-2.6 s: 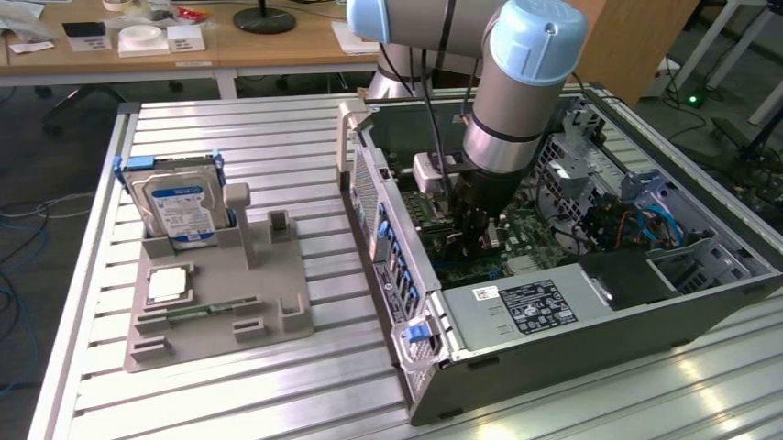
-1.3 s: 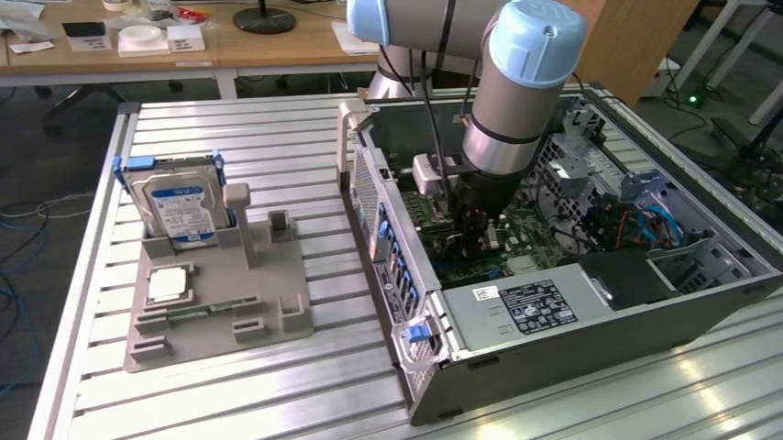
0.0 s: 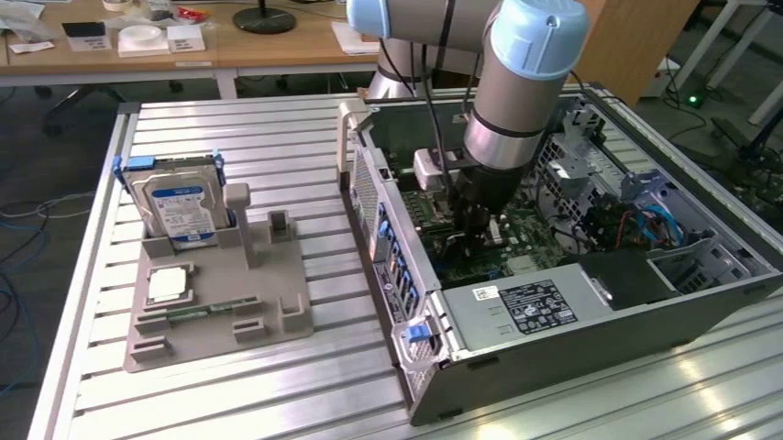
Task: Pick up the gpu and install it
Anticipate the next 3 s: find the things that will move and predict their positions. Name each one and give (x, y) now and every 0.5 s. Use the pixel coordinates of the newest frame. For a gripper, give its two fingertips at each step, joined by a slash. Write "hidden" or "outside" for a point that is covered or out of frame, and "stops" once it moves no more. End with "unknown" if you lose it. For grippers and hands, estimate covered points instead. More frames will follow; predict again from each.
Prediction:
black robot gripper: (472, 254)/(467, 238) (474, 247)/(469, 230) (476, 238)/(471, 221) (477, 231)/(473, 214) (478, 227)/(473, 211) stops

